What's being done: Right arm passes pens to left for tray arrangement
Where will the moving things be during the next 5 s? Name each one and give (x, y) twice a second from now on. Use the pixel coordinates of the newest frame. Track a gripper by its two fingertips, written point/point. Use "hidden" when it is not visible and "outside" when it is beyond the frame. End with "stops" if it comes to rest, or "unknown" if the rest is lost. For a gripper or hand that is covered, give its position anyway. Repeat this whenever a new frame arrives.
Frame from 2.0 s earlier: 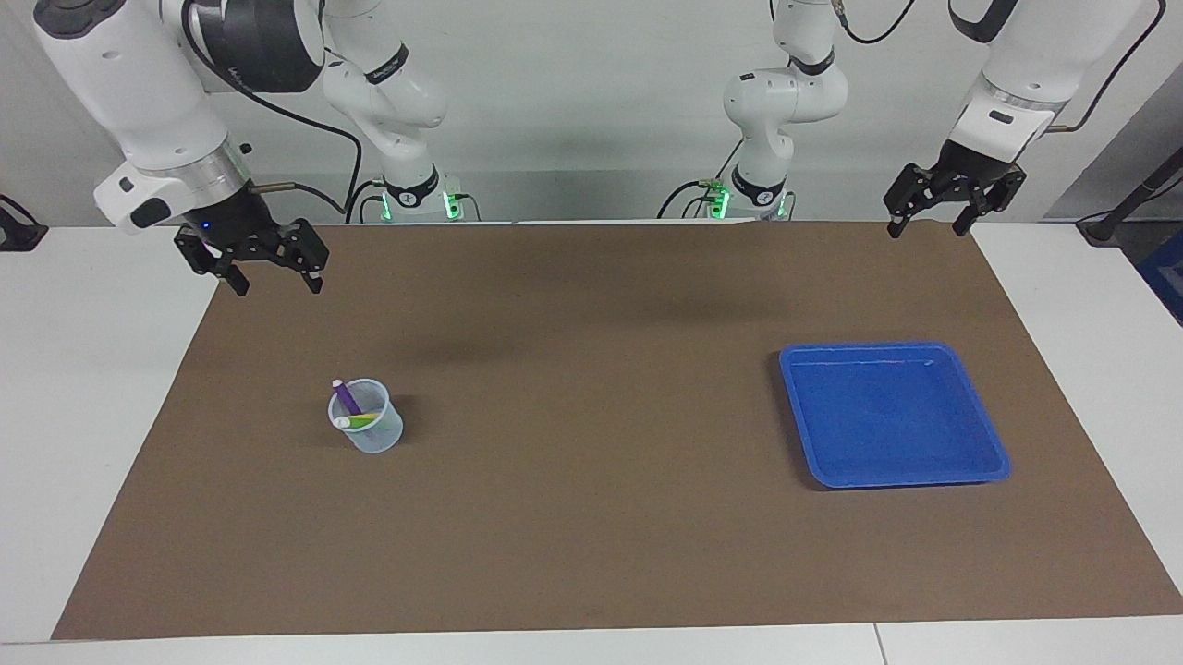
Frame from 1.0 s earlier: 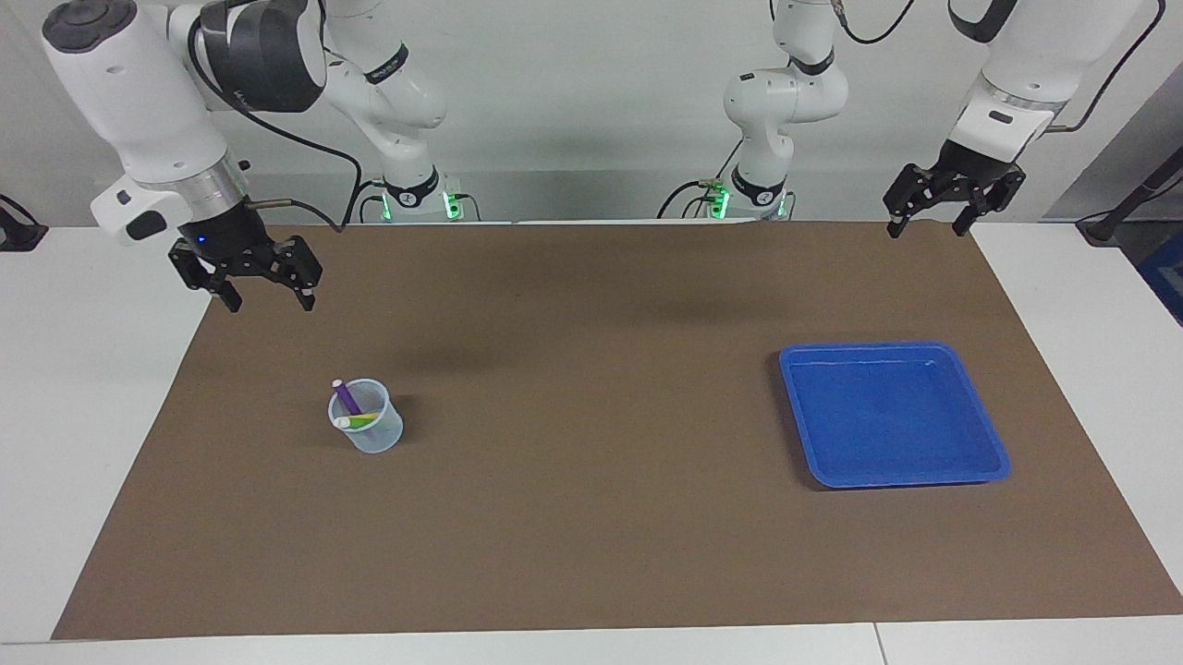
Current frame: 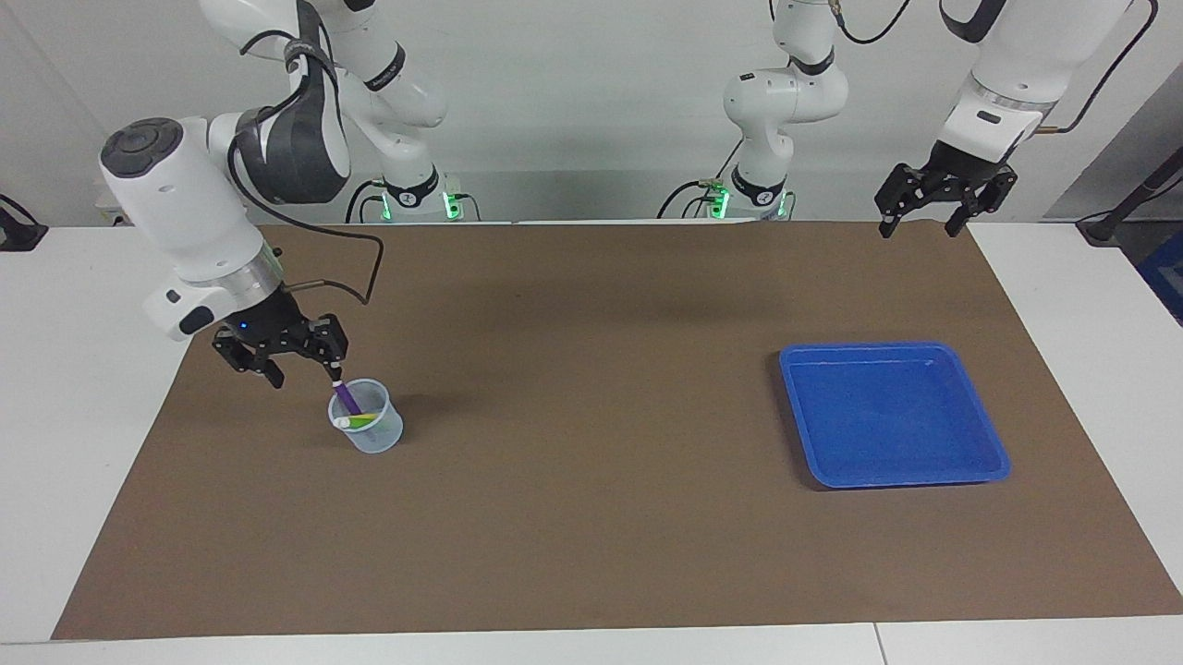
robot's right gripper: (282, 381)/(336, 375) (311, 427)/(354, 420) (336, 431)/(374, 424) (344, 429)/(381, 423) (346, 426)/(379, 421) (347, 423)/(374, 418) (349, 422)/(370, 419) (348, 422)/(364, 420) stops

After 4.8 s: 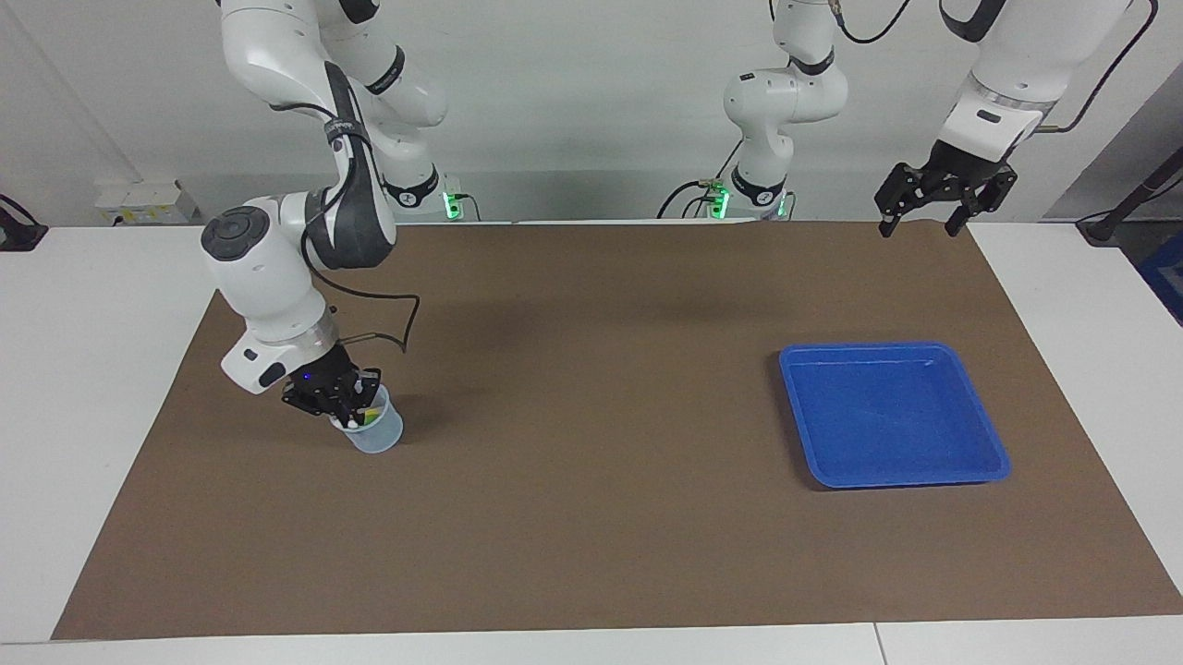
green pen: (362, 417) (362, 417) (343, 385) (389, 368) (459, 375) (517, 369) (568, 358) (604, 344) (623, 336) stops
robot's left gripper: (889, 232)/(950, 231) (890, 232)/(951, 231) (889, 232)/(949, 229) (849, 234)/(900, 221) (800, 233)/(829, 208) (732, 234)/(742, 204) (701, 246)/(685, 219) (649, 272)/(632, 247) (644, 310)/(620, 283) (636, 345)/(614, 316) (642, 348)/(621, 322)
robot's right gripper: (349, 423)/(360, 421) (342, 419)/(353, 417) (315, 381)/(328, 379) (373, 361)/(387, 359) (426, 361)/(439, 359) (487, 355)/(496, 355) (526, 341)/(532, 343) (564, 324)/(568, 327) (575, 319)/(578, 324) stops

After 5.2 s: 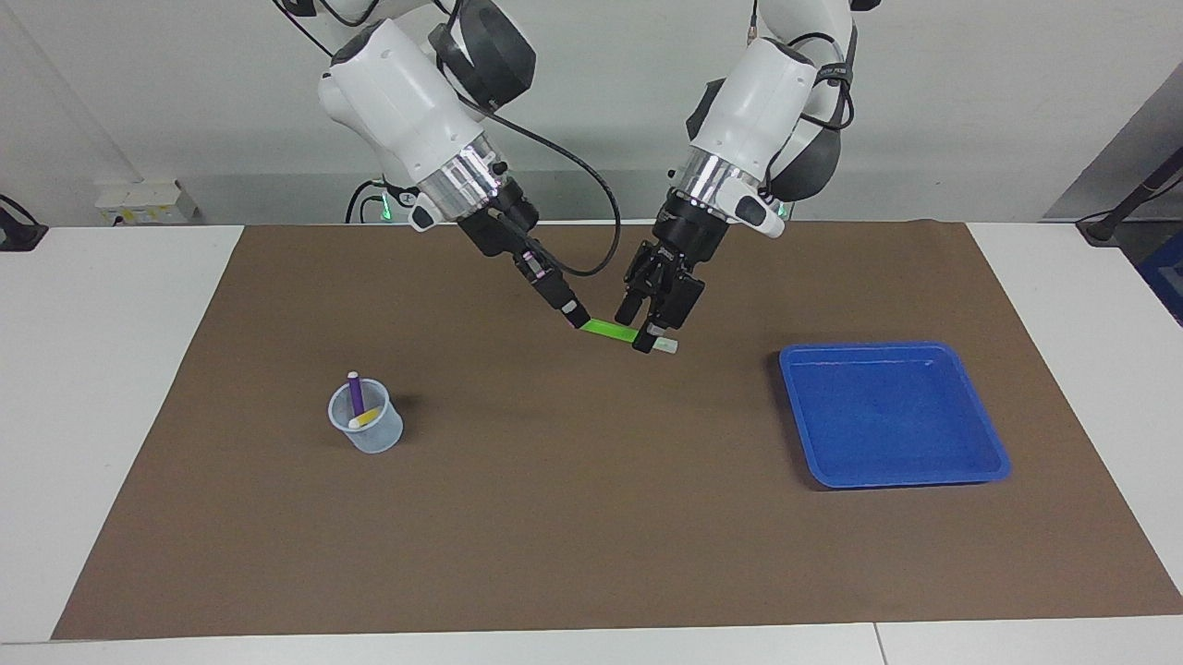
robot's left gripper: (643, 349)/(624, 325) (638, 350)/(624, 331) (640, 346)/(629, 326) (646, 329)/(635, 310) (644, 333)/(633, 314) (641, 334)/(632, 320) (640, 342)/(631, 326) (638, 341)/(632, 331) (637, 339)/(633, 334) (636, 339)/(633, 333) (647, 343)/(644, 338)
robot's right gripper: (580, 318)/(583, 323) (584, 316)/(587, 321) (584, 316)/(587, 321) (584, 317)/(587, 322) (584, 316)/(587, 321) (585, 316)/(588, 321) (585, 316)/(588, 321) (585, 316)/(588, 321) (585, 316)/(588, 321) (578, 305)/(589, 324) (520, 314)/(539, 339)

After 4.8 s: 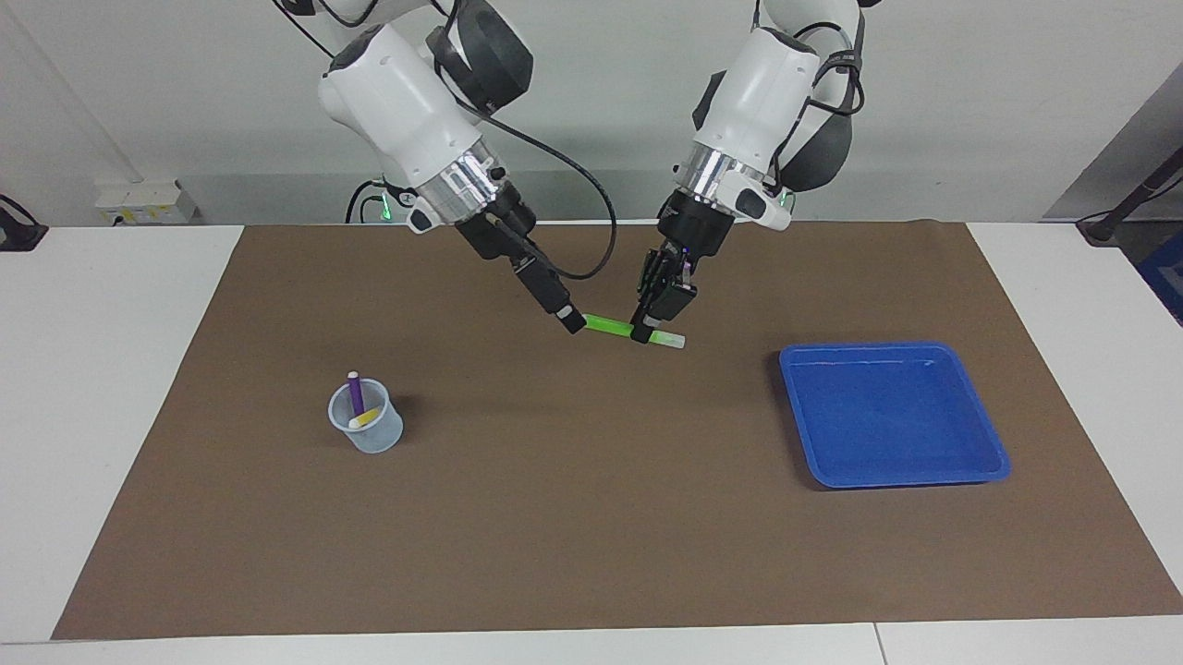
green pen: (634, 331) (678, 344) (738, 345) (800, 337) (890, 333) (932, 344) (949, 359) (943, 390) (937, 409) stops
robot's left gripper: (641, 341)/(638, 335) (682, 354)/(681, 348) (745, 357)/(747, 351) (817, 343)/(823, 338) (891, 339)/(900, 336) (934, 350)/(944, 347) (952, 376)/(963, 374) (930, 411)/(939, 410) (939, 419)/(948, 417) (931, 422)/(950, 419) (928, 416)/(978, 407)
robot's right gripper: (561, 302)/(576, 328) (417, 331)/(451, 346) (342, 354)/(393, 354) (310, 384)/(357, 377) (329, 382)/(367, 375) (342, 380)/(366, 375) (344, 380)/(364, 376) stops

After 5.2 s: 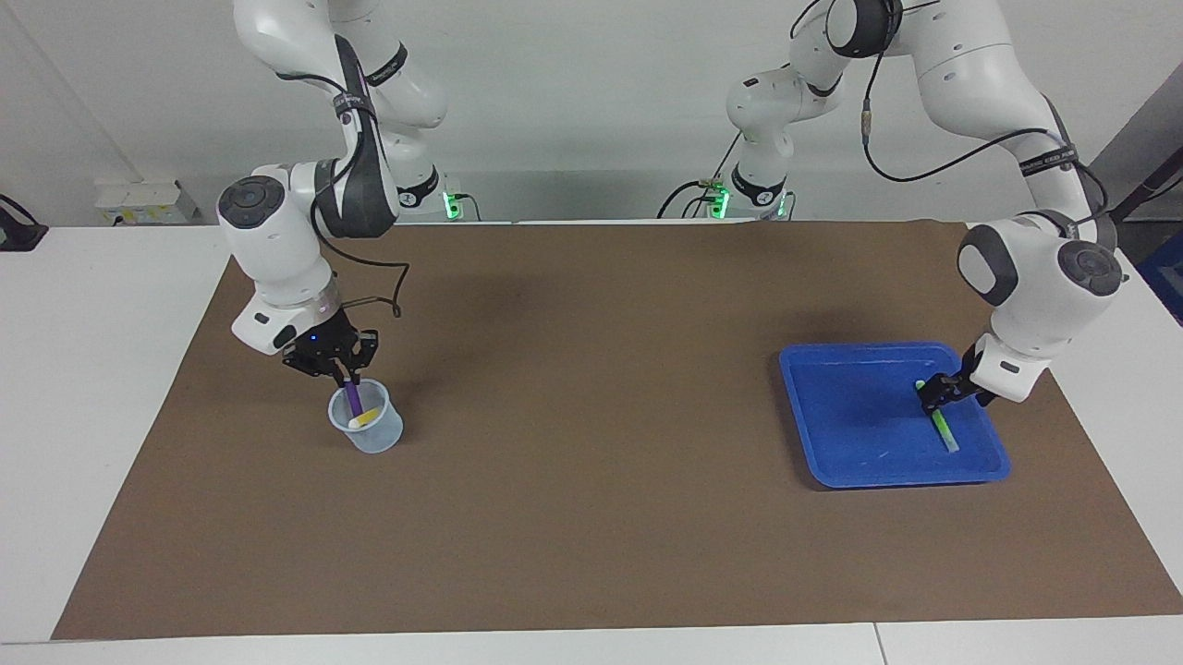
purple pen: (357, 408) (356, 408) (352, 398) (363, 350) (391, 308) (429, 300) (455, 297) (490, 292) (506, 288) stops
robot's left gripper: (932, 409)/(981, 399) (920, 383)/(964, 372) (843, 366)/(874, 340) (755, 338)/(772, 303) (672, 325)/(679, 287) (603, 310)/(599, 274) (551, 293)/(541, 262) (524, 272)/(511, 247) (515, 272)/(503, 247) (512, 277)/(502, 255) (508, 293)/(500, 272)
robot's right gripper: (343, 384)/(356, 381) (344, 384)/(355, 382) (335, 371)/(346, 369) (345, 315)/(357, 312) (368, 270)/(380, 266) (403, 259)/(413, 254) (441, 254)/(450, 249) (475, 247)/(485, 243) stops

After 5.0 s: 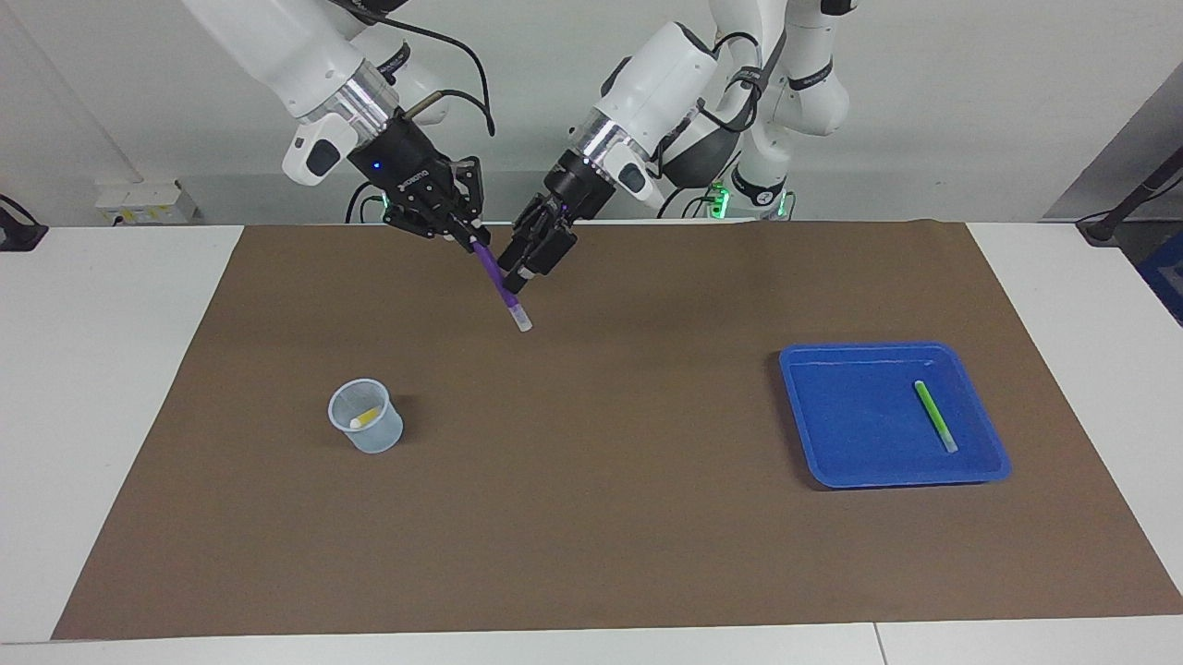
purple pen: (501, 284) (517, 279) (523, 277) (521, 275) (521, 275) (521, 275) (519, 272) (520, 272) (536, 279) (627, 313) (654, 318)
robot's left gripper: (508, 294)/(500, 273) (509, 307)/(501, 287) (506, 306)/(501, 285) (526, 286)/(522, 265) (522, 292)/(518, 273) (520, 290)/(517, 278) (518, 287)/(516, 281) (517, 287)/(516, 281) (534, 297)/(533, 292) (640, 331)/(641, 324) (730, 344)/(733, 339)
robot's right gripper: (479, 246)/(490, 241) (497, 239)/(508, 234) (497, 239)/(508, 234) (496, 238)/(507, 233) (496, 238)/(506, 233) (495, 238)/(506, 233) (494, 239)/(504, 234) (451, 247)/(500, 229) (309, 295)/(375, 278) (288, 376)/(349, 361) (305, 426)/(348, 414)

